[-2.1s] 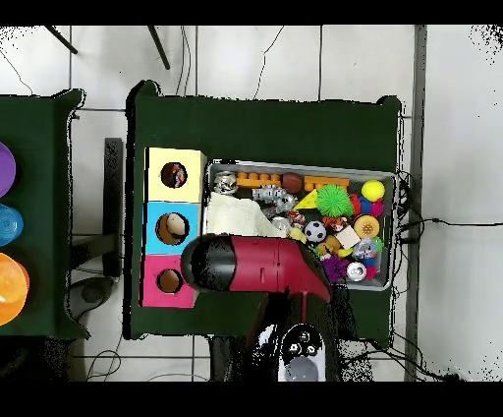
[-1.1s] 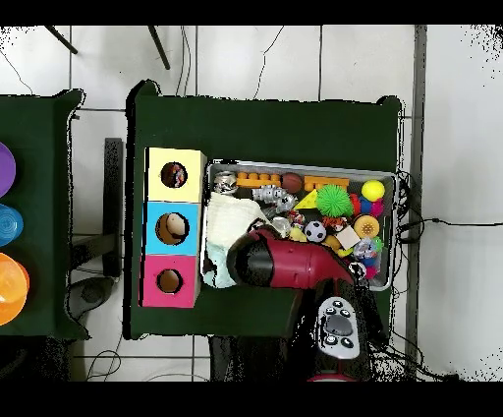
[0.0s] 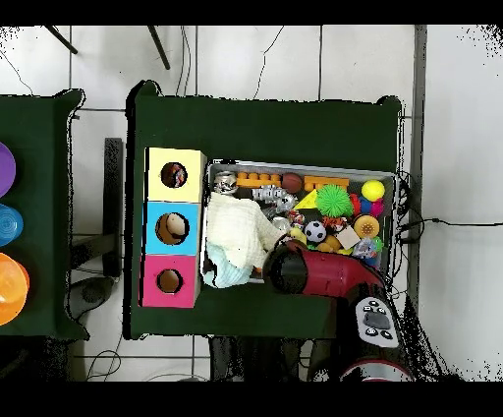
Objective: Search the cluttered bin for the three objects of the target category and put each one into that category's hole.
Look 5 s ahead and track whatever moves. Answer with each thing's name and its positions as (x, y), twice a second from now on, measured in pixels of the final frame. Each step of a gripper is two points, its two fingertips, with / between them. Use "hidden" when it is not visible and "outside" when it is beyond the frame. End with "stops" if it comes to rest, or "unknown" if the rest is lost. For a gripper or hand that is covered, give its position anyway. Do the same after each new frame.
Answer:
gripper: (293, 241)/(305, 250) (297, 240)/(308, 249) (296, 234)/(307, 242) (297, 221)/(308, 230) (297, 213)/(309, 222) (291, 217)/(303, 226) (296, 217)/(307, 226) (301, 217)/(313, 225) (309, 214)/(320, 223) (320, 216)/(321, 217) (322, 216)/(322, 216)

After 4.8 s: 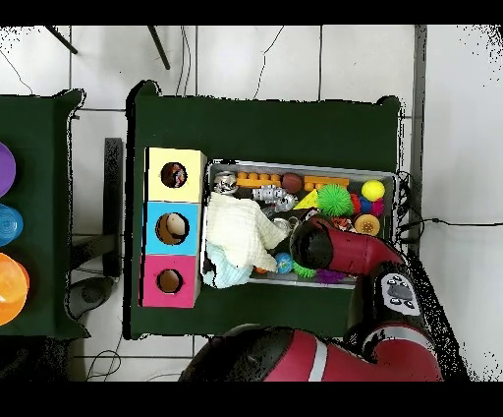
colorful crumpled wrapper: hidden hidden hidden hidden hidden hidden hidden (221, 211) (197, 209) (185, 202) (179, 189)
gripper: (323, 216)/(323, 216) (322, 215)/(322, 215) (333, 215)/(333, 215) (339, 210)/(339, 210) (327, 209)/(327, 209) (293, 206)/(293, 206) (255, 203)/(255, 203) (219, 205)/(219, 205) (192, 209)/(192, 209) (183, 200)/(183, 200) (180, 187)/(180, 187)

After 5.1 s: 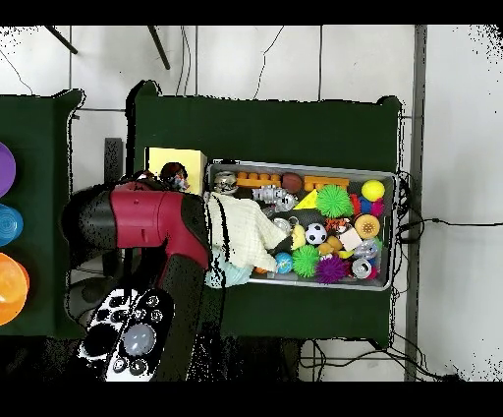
colorful crumpled wrapper: (178, 185) (173, 175) (174, 171) (174, 171) hidden hidden hidden hidden hidden (173, 172) (173, 172)
gripper: (177, 184)/(177, 184) (170, 174)/(170, 174) (174, 168)/(176, 170) (171, 161)/(186, 172) (172, 161)/(183, 170) (172, 162)/(172, 162) (172, 161)/(172, 161) (179, 166)/(179, 166) (183, 169)/(183, 169) (176, 170)/(176, 170) (174, 170)/(174, 170)

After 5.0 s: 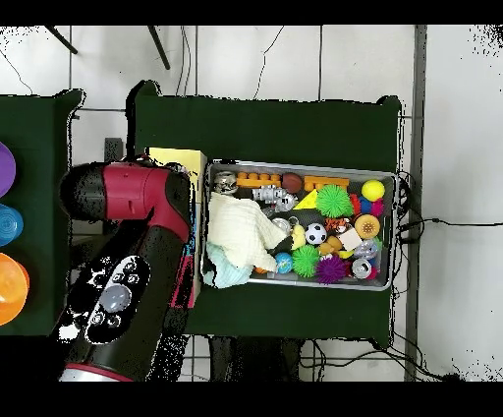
gripper: (174, 170)/(174, 170) (178, 175)/(178, 175) (178, 175)/(178, 175) (180, 179)/(180, 179) (177, 175)/(177, 175) (168, 167)/(168, 167) (165, 161)/(165, 161) (170, 168)/(170, 168) (178, 177)/(178, 177) (182, 183)/(182, 183) (178, 187)/(178, 187)

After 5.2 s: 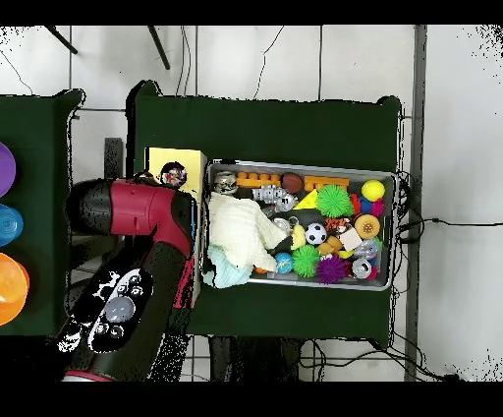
gripper: (174, 188)/(174, 188) (169, 188)/(169, 188) (169, 187)/(169, 187) (169, 186)/(169, 186) (169, 186)/(169, 186) (169, 186)/(169, 186) (166, 182)/(166, 182) (159, 191)/(159, 191) (158, 189)/(158, 189) (164, 186)/(164, 186) (171, 183)/(171, 183)

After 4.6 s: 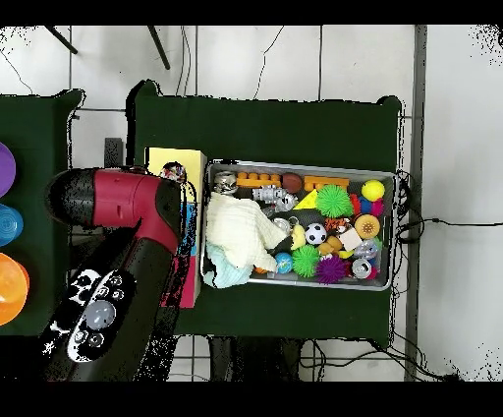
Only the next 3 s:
gripper: (166, 185)/(166, 185) (172, 183)/(172, 183) (174, 180)/(174, 180) (173, 177)/(173, 177) (174, 178)/(174, 178) (161, 182)/(161, 182) (159, 167)/(159, 167)

